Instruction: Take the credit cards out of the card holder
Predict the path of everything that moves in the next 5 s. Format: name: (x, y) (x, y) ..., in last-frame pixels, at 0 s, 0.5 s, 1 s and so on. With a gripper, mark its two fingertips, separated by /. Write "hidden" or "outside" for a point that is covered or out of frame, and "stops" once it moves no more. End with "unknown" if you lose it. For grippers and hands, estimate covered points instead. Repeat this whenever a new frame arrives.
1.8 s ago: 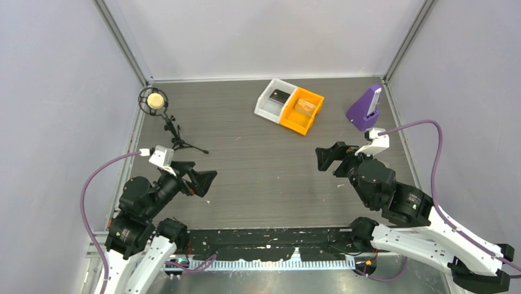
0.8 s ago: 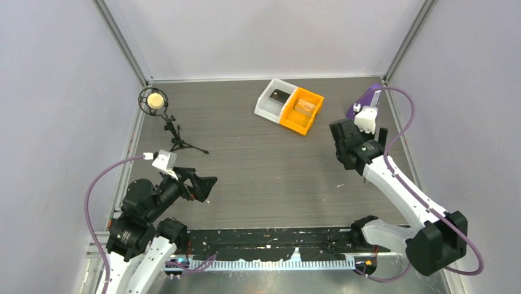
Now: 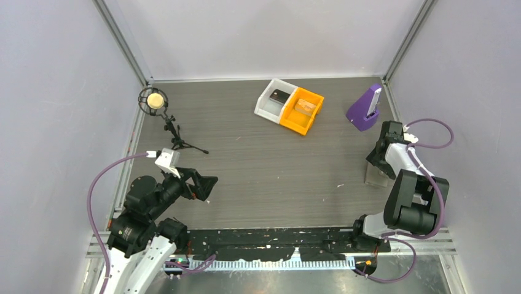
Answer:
grey card holder: (377, 173) (377, 171) (372, 169) (329, 170) (301, 187) (283, 198) (283, 198) (277, 198) (260, 199) (255, 198) (253, 200)
robot's left gripper: (196, 170)/(217, 176) (195, 169)/(216, 176) (195, 169)/(217, 176) (195, 171)/(216, 176) (194, 172)/(216, 177) (196, 174)/(218, 178) (195, 174)/(217, 178) (196, 174)/(217, 178) (197, 175)/(219, 178) (214, 189)/(232, 186) (222, 188)/(238, 183)
robot's right gripper: (375, 165)/(390, 177) (375, 164)/(385, 172) (377, 167)/(378, 168) (333, 166)/(334, 166) (294, 186)/(294, 186) (284, 193)/(292, 190) (281, 196)/(289, 191) (282, 192)/(283, 192) (268, 190)/(268, 190) (263, 188)/(263, 188) (259, 189)/(260, 189)

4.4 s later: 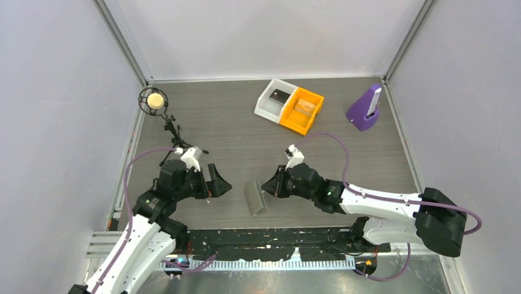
grey card holder: (256, 198) (253, 200) (250, 202) (248, 204) (256, 203) (261, 202) (263, 201) (262, 201) (260, 201) (262, 201) (266, 201)
robot's left gripper: (213, 187)/(231, 186) (221, 189)/(237, 184) (227, 190)/(241, 185) (223, 193)/(239, 189) (224, 197)/(239, 193) (227, 199)/(241, 196) (232, 199)/(244, 196) (234, 197)/(245, 195) (236, 196)/(245, 194) (232, 200)/(241, 198) (231, 200)/(241, 198)
robot's right gripper: (263, 187)/(263, 187) (260, 189)/(260, 189) (257, 190)/(257, 190) (274, 191)/(274, 191) (288, 196)/(289, 196) (293, 197)/(294, 197) (294, 198)/(295, 198) (292, 193)/(299, 194) (268, 186)/(273, 185) (248, 198)/(253, 197) (266, 204)/(271, 203)

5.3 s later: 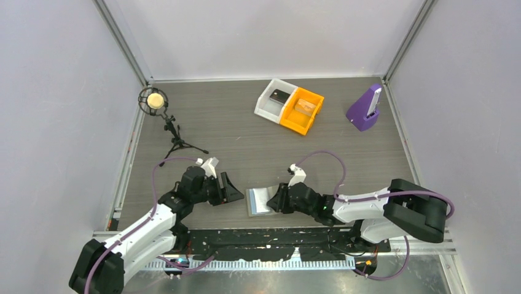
robot's left gripper: (233, 198)/(243, 195) (234, 198)/(244, 196) (239, 200)/(248, 197) (244, 201)/(252, 198) (247, 198)/(254, 196) (243, 198)/(251, 196) (248, 201)/(254, 199) (251, 198)/(254, 197) (253, 198)/(254, 198) (249, 195)/(249, 194) (243, 196)/(244, 196)
robot's right gripper: (268, 203)/(273, 202) (278, 194)/(282, 194) (281, 196)/(283, 196) (280, 196)/(283, 196) (280, 196)/(283, 196) (280, 196)/(283, 196) (280, 196)/(283, 197) (280, 197)/(283, 197) (278, 198)/(283, 198) (259, 193)/(274, 192) (249, 193)/(264, 192)

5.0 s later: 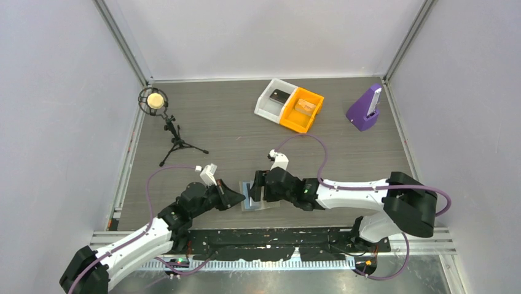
black credit card: (253, 195) (254, 197) (256, 199) (256, 200) (258, 201) (258, 201) (259, 201) (260, 201) (260, 199) (264, 196) (277, 189)
robot's right gripper: (250, 193)/(265, 192) (253, 194)/(267, 193) (284, 189)/(294, 188) (261, 189)/(267, 188) (258, 198)/(264, 197) (262, 200)/(267, 200) (262, 200)/(268, 199) (263, 199)/(268, 199) (264, 199)/(266, 199) (270, 193)/(271, 193) (282, 189)/(283, 189)

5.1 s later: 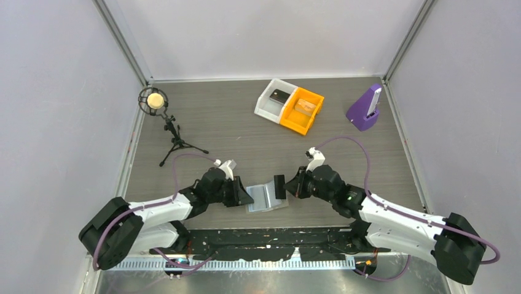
black credit card: (280, 187) (274, 173) (269, 173) (266, 175) (263, 176) (261, 178) (259, 177) (260, 179) (263, 182) (268, 186) (270, 185)
robot's left gripper: (249, 200)/(253, 200) (246, 181)/(258, 180) (242, 173)/(256, 167) (252, 179)/(260, 173) (258, 177)/(258, 177) (253, 182)/(253, 182) (249, 178)/(250, 178) (254, 181)/(254, 181) (255, 183)/(255, 183) (258, 187)/(259, 188) (254, 184)/(258, 190)
robot's right gripper: (285, 186)/(285, 186) (282, 169)/(282, 169) (270, 176)/(271, 176) (264, 180)/(264, 180) (260, 190)/(265, 182) (272, 189)/(282, 178) (278, 181)/(287, 174) (274, 186)/(280, 181) (273, 183)/(278, 179) stops

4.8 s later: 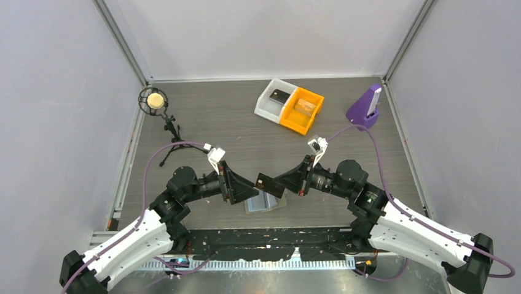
black credit card: (270, 185) (270, 186) (272, 186) (274, 173) (277, 126) (278, 99) (279, 93) (279, 89) (280, 90) (280, 94) (279, 96)
robot's left gripper: (254, 184)/(258, 190) (256, 184)/(260, 188) (263, 182)/(263, 183) (265, 179)/(266, 180) (238, 160)/(253, 169) (232, 168)/(249, 177) stops
robot's right gripper: (274, 179)/(274, 179) (271, 184)/(271, 184) (276, 180)/(278, 177) (283, 178)/(283, 178) (283, 124)/(284, 124) (283, 94)/(283, 94) (281, 88)/(281, 89) (283, 88)/(283, 88) (284, 85)/(285, 86) (286, 83)/(288, 85) (293, 83)/(295, 85)

